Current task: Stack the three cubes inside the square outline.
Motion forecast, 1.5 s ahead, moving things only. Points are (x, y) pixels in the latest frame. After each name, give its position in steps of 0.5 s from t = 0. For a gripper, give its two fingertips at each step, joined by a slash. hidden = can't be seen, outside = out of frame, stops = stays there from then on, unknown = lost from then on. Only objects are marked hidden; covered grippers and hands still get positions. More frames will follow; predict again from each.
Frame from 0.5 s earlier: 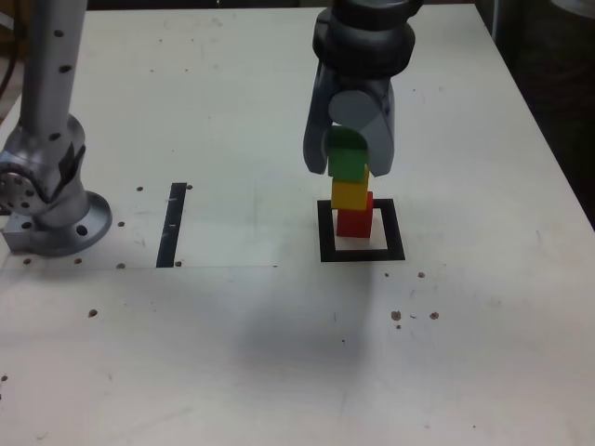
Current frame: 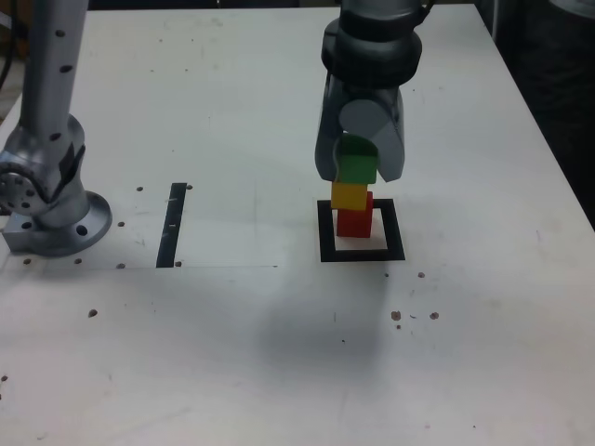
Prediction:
gripper: (365, 174)/(344, 171) (411, 181)/(331, 168) (383, 122)/(292, 113) (285, 142)/(195, 131)

